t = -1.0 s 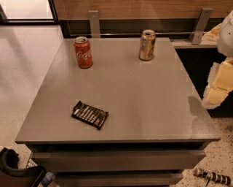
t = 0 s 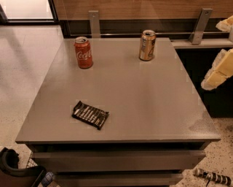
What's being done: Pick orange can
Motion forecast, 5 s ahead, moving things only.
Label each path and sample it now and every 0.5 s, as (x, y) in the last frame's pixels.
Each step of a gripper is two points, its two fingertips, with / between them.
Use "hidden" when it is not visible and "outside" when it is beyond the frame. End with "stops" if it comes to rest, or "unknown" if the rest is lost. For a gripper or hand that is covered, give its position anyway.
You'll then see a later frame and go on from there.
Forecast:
white robot gripper with yellow fingers: (205, 87)/(218, 26) (192, 64)/(218, 15) (182, 54)/(209, 16) (176, 52)/(204, 19) (174, 52)/(201, 21) (161, 54)/(186, 28) (152, 54)/(175, 31) (146, 53)/(167, 33) (141, 51)/(161, 33) (140, 46)/(152, 36) (139, 44)/(149, 37)

